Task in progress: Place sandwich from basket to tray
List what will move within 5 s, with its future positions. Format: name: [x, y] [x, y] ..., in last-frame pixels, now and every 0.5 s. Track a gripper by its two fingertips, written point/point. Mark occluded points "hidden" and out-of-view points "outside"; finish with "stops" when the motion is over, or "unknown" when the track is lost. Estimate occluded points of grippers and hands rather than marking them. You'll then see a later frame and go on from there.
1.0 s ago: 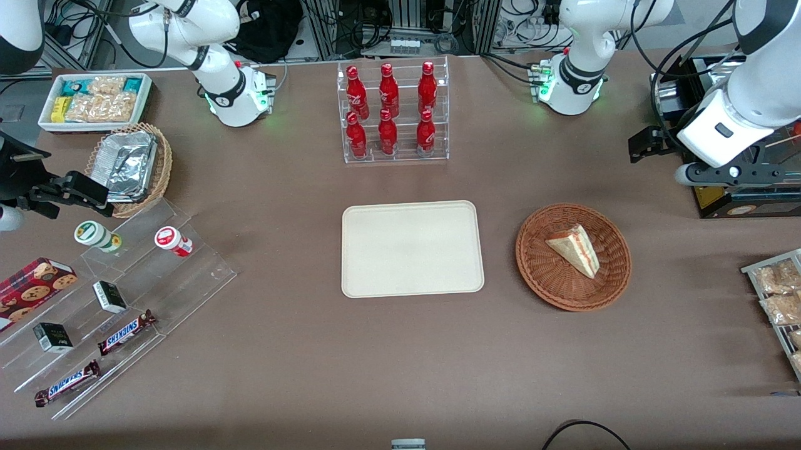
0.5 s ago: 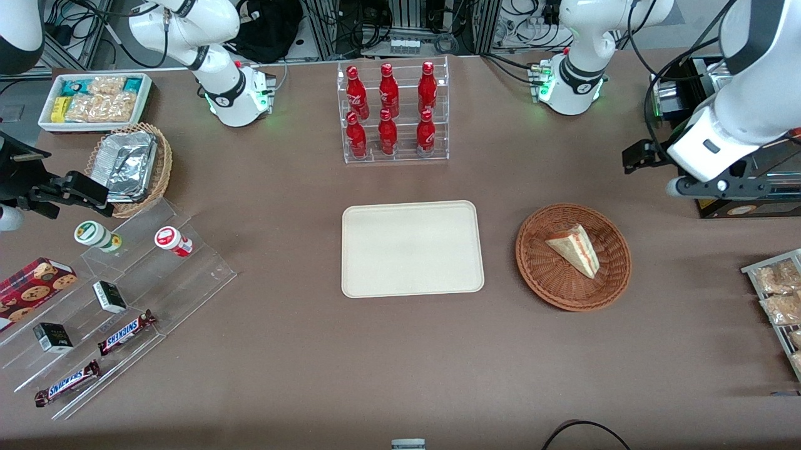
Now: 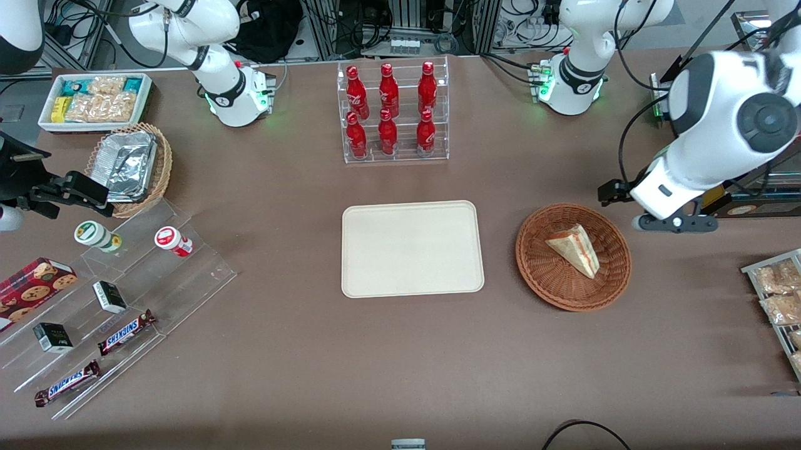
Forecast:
triangular sandwich: [574, 249] [574, 251] [574, 253] [574, 254] [574, 254] [574, 254] [580, 255] [571, 250] [524, 253] [475, 257] [432, 259]
gripper: [605, 203]/[647, 204] [586, 222]/[624, 222] [575, 236]/[607, 225] [570, 245]/[592, 223] [569, 252]/[583, 224] [566, 249]/[577, 229] [573, 243]/[576, 239] [568, 237]/[572, 233] [509, 239]/[514, 237] [456, 235]/[461, 233] [426, 235]/[431, 234]

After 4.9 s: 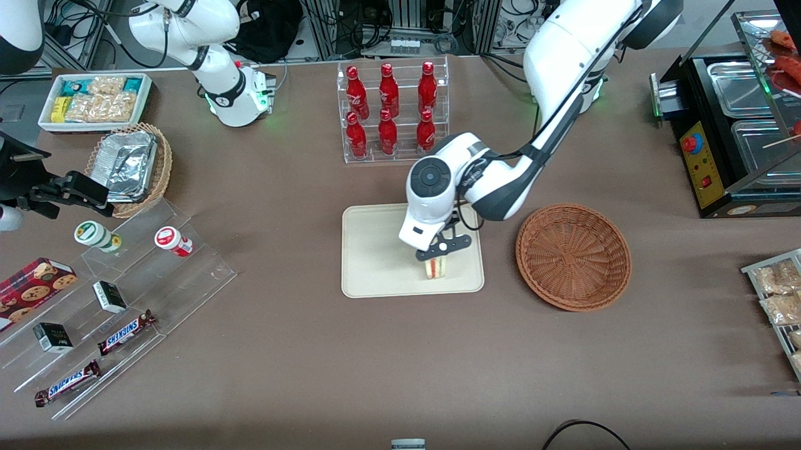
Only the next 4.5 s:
triangular sandwich: [434, 260] [421, 256] [409, 252] stops
gripper: [431, 236]/[436, 234] [409, 231]/[414, 229] [406, 230]/[411, 228] [397, 235]/[418, 228] [403, 220]/[438, 208] [443, 231]/[481, 216] [496, 239]/[536, 227] [555, 212]/[600, 204] [608, 178]/[655, 176] [654, 149]/[704, 149]

